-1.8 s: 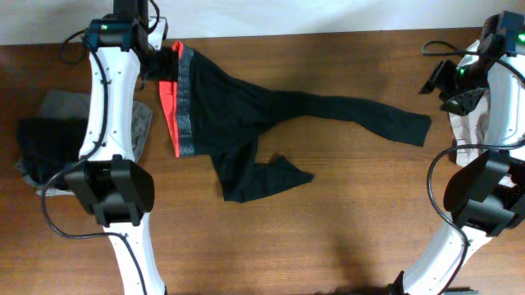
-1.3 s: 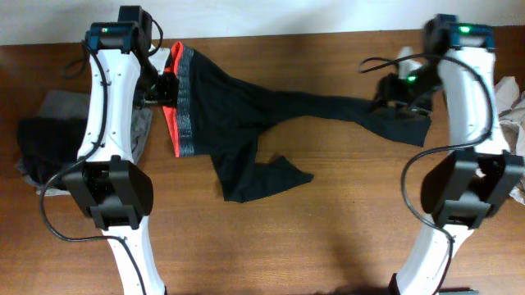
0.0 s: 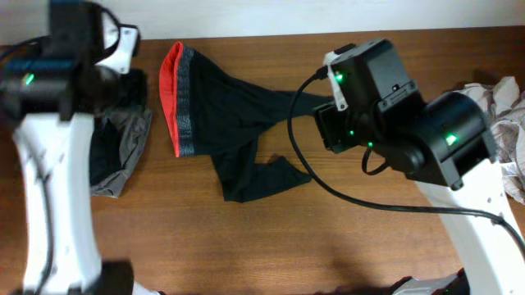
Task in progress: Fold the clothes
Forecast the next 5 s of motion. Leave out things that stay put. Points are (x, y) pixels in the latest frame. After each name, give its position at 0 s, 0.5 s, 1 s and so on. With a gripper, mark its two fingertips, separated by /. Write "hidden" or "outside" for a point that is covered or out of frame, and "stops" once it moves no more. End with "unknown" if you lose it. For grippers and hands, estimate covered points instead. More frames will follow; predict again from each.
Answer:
black leggings with red waistband: (256, 120) (256, 120) (256, 120) (256, 120) (268, 119) (292, 132) (305, 141) (305, 141) (305, 141) (288, 146) (271, 151)
robot's left gripper: (124, 88)/(147, 90) (148, 125)/(176, 126) (169, 138)/(194, 140) (177, 148)/(199, 149) (178, 148)/(199, 149) (179, 149)/(199, 149) (217, 153)/(238, 160) (227, 157)/(245, 163) (242, 155)/(243, 155) (244, 143)/(244, 143) (184, 47)/(184, 47)
robot's right gripper: (322, 120)/(354, 106) (283, 166)/(317, 149) (284, 183)/(313, 167) (291, 188)/(298, 184) (360, 178)/(360, 178) (443, 183)/(443, 183) (441, 182)/(442, 182) stops

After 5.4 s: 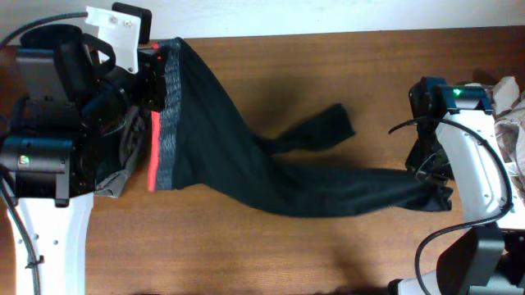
black leggings with red waistband: (258, 156) (265, 151) (267, 149) (267, 149) (266, 143) (265, 134) (265, 129) (266, 125) (267, 122) stops
robot's left gripper: (171, 51)/(171, 51) (163, 60)/(163, 60) (166, 66)/(166, 66) (166, 64)/(166, 64) (166, 64)/(166, 64) (167, 65)/(167, 65) (175, 71)/(175, 71) (151, 43)/(151, 43) (148, 53)/(164, 53) (146, 91)/(182, 90) (165, 121)/(186, 122)
robot's right gripper: (440, 185)/(440, 185) (439, 182)/(440, 183) (382, 129)/(408, 135) (337, 116)/(356, 117) (333, 119)/(334, 119) (388, 84)/(388, 84) (408, 77)/(408, 77) (445, 65)/(445, 65) (439, 66)/(439, 66) (414, 74)/(448, 85) (380, 113)/(405, 126)

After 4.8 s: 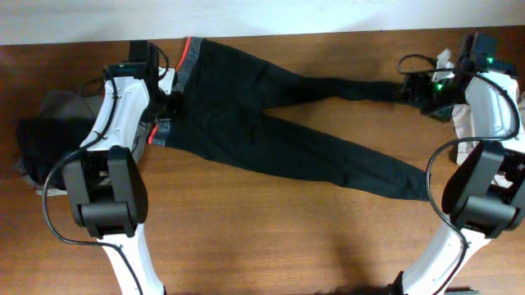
robot's left gripper: (158, 116)/(184, 116) (167, 122)/(184, 123) (180, 151)/(181, 151) (178, 172)/(178, 172) (168, 135)/(168, 135) (157, 133)/(173, 133) (178, 134)/(189, 135) (184, 154)/(184, 154) (171, 183)/(171, 183) (164, 190)/(164, 190) (163, 189)/(163, 189)
robot's right gripper: (392, 98)/(418, 112) (350, 128)/(377, 137) (336, 139)/(367, 144) (345, 143)/(371, 149) (353, 157)/(353, 157) (359, 175)/(378, 180) (370, 172)/(396, 186) (369, 176)/(396, 190) (373, 169)/(399, 184) (375, 173)/(397, 182) (396, 161)/(397, 161)

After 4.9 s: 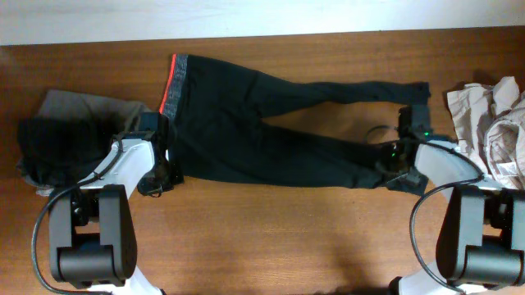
robot's left gripper: (164, 189)/(164, 189) (163, 189)/(163, 189) (163, 188)/(163, 188) (153, 132)/(168, 129) (176, 129)/(193, 131) stops
robot's right gripper: (391, 169)/(391, 169) (396, 145)/(409, 150) (390, 134)/(416, 146) (388, 86)/(409, 102) (379, 78)/(388, 100) (379, 89)/(387, 110) (389, 88)/(397, 105) (395, 109)/(395, 109) (416, 103)/(416, 103) (416, 107)/(417, 108) (402, 87)/(432, 102)

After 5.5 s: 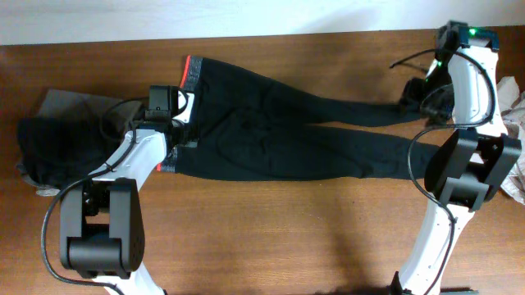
robot's left gripper: (177, 127)/(194, 129) (177, 133)/(195, 135) (176, 133)/(196, 136) (175, 128)/(196, 131) (175, 128)/(197, 131) (175, 133)/(196, 135) (165, 90)/(195, 93) (168, 102)/(197, 106) stops
robot's right gripper: (400, 114)/(425, 124) (343, 109)/(368, 98) (355, 115)/(375, 99) (350, 120)/(362, 109) (358, 130)/(365, 124) (337, 100)/(355, 82) (303, 100)/(325, 94) (337, 98)/(363, 105) (421, 88)/(439, 105) (421, 96)/(435, 114) (414, 91)/(422, 103)

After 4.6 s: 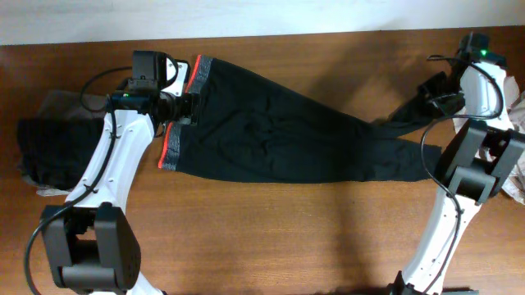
black leggings with red waistband: (280, 132) (280, 132) (281, 133) (291, 133) (292, 136) (291, 137) (289, 138) (287, 138) (291, 141) (294, 143) (295, 143)
robot's right gripper: (420, 98)/(433, 115) (413, 92)/(421, 103) (436, 98)/(436, 99) (479, 98)/(479, 98) (457, 91)/(473, 100) (428, 137)/(441, 148) (432, 136)/(440, 144) (448, 151)/(449, 151) (455, 112)/(458, 113) (432, 102)/(459, 117) (444, 123)/(458, 131)

